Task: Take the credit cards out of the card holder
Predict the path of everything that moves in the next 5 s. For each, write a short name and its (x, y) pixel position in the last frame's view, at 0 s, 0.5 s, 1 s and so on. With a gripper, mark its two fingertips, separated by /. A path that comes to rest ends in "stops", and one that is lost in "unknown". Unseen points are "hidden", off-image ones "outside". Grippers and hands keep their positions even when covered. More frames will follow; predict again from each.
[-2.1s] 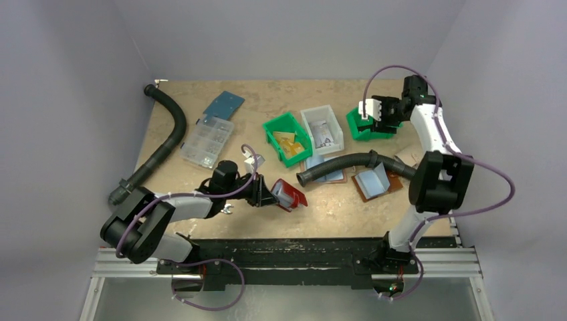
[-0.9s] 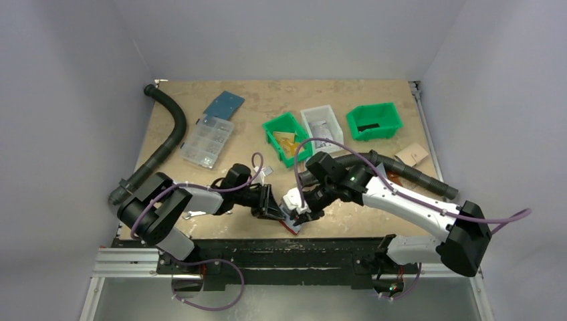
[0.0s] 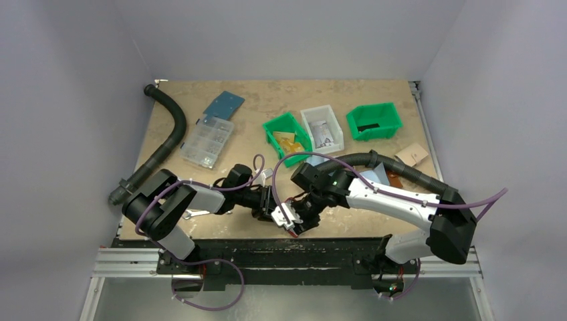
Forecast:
red card holder: (297, 220) (298, 220) (298, 220) (299, 220) (300, 218) (301, 217) (297, 214) (292, 211) stops
robot's left gripper: (283, 221)/(285, 220) (283, 221)/(285, 220) (283, 221)/(286, 220) (283, 221)/(286, 220) (283, 222)/(285, 221) (283, 219)/(285, 218) (275, 213)/(281, 212) (260, 191)/(272, 191) (260, 206)/(272, 202) (269, 208)/(275, 204) (273, 208)/(279, 204)
robot's right gripper: (297, 234)/(290, 224) (301, 230)/(293, 218) (298, 233)/(293, 226) (297, 227)/(294, 223) (305, 208)/(304, 203) (303, 215)/(301, 207) (304, 215)/(303, 207) (301, 214)/(301, 208) (297, 209)/(297, 206) (296, 203)/(296, 202) (296, 203)/(297, 202)

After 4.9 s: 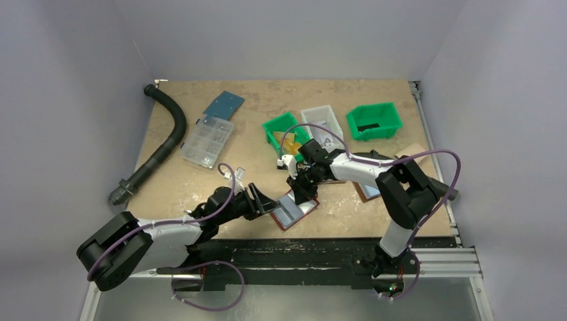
robot's left gripper: (272, 208)/(279, 204) (276, 206)/(281, 203) (276, 206)/(282, 202) (276, 206)/(282, 202) (278, 205)/(282, 202) (283, 200)/(284, 199) (287, 198)/(287, 198) (292, 199)/(293, 198) (296, 197)/(299, 196) (297, 200)/(300, 198) (300, 202)/(302, 201)
robot's right gripper: (296, 203)/(297, 202) (296, 203)/(297, 202) (296, 203)/(296, 202) (296, 203)/(296, 202) (296, 203)/(296, 202) (296, 203)/(296, 202) (295, 198)/(296, 195) (299, 193)/(300, 190) stops

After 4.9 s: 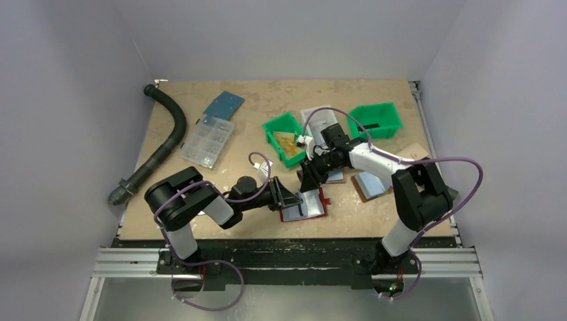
robot's left gripper: (300, 202)/(302, 200) (301, 204)/(304, 203) (303, 206)/(306, 204) (306, 207)/(309, 205) (306, 206)/(309, 205) (295, 197)/(299, 196) (276, 186)/(286, 184) (286, 196)/(293, 195) (294, 203)/(300, 203) (298, 201)/(303, 201) (298, 200)/(303, 201)

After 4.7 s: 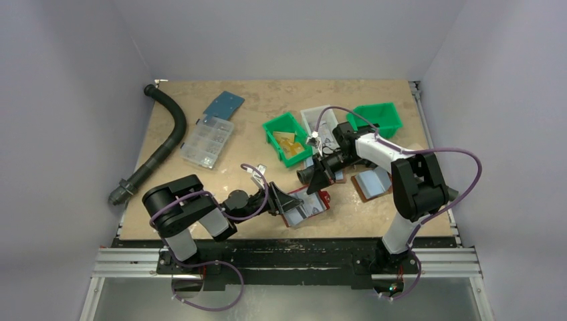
red card holder: (305, 206) (306, 203) (307, 201) (307, 202) (305, 204) (299, 209) (297, 209) (297, 211) stops
grey credit card: (313, 204) (314, 202) (314, 201) (314, 202) (312, 203) (306, 207) (304, 208) (303, 210) stops

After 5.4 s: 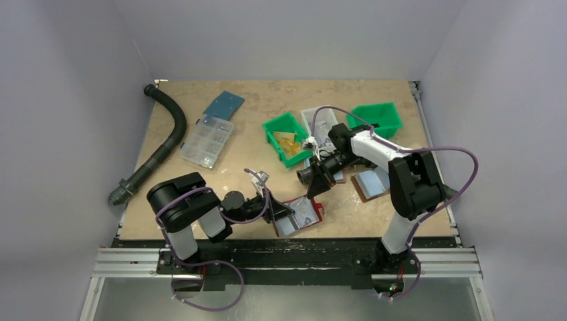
grey credit card: (300, 215) (299, 215) (299, 215) (294, 214) (288, 212) (287, 212) (285, 209) (292, 192) (306, 176) (312, 176) (318, 170)
robot's left gripper: (294, 210)/(295, 211) (292, 211)/(293, 211) (293, 212)/(293, 212) (288, 210)/(288, 211) (283, 208)/(283, 208) (281, 208)/(281, 208) (278, 205)/(278, 205) (285, 189)/(286, 189) (300, 172)/(300, 173) (306, 172)/(307, 172) (290, 156)/(298, 163)
robot's right gripper: (307, 197)/(307, 195) (310, 193)/(311, 188) (305, 203)/(305, 200) (305, 201)/(305, 201) (306, 197)/(306, 196) (308, 197)/(308, 196) (311, 196)/(313, 193) (317, 178)/(322, 165) (315, 179)/(314, 161) (313, 174)/(313, 173) (317, 171)/(317, 170)

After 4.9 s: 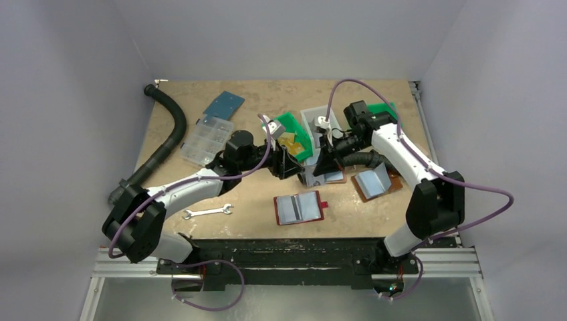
grey credit card: (314, 176) (338, 147) (344, 116) (342, 105) (341, 106) (339, 109) (328, 117) (322, 135) stops
robot's left gripper: (296, 160)/(303, 168) (258, 145)/(278, 152) (236, 152)/(260, 158) (230, 155)/(255, 161) (229, 155)/(254, 161) (229, 154)/(254, 161) (228, 154)/(254, 161) (228, 154)/(253, 161) (230, 156)/(254, 162) (246, 158)/(265, 165) (262, 182)/(276, 183)
robot's right gripper: (314, 173)/(314, 173) (337, 147)/(338, 147) (343, 115)/(343, 114) (342, 103)/(342, 103) (340, 104)/(340, 104) (338, 107)/(339, 107) (329, 115)/(329, 114) (322, 123)/(330, 116) (326, 121)/(333, 112) (331, 158)/(341, 138) (326, 175)/(331, 156)

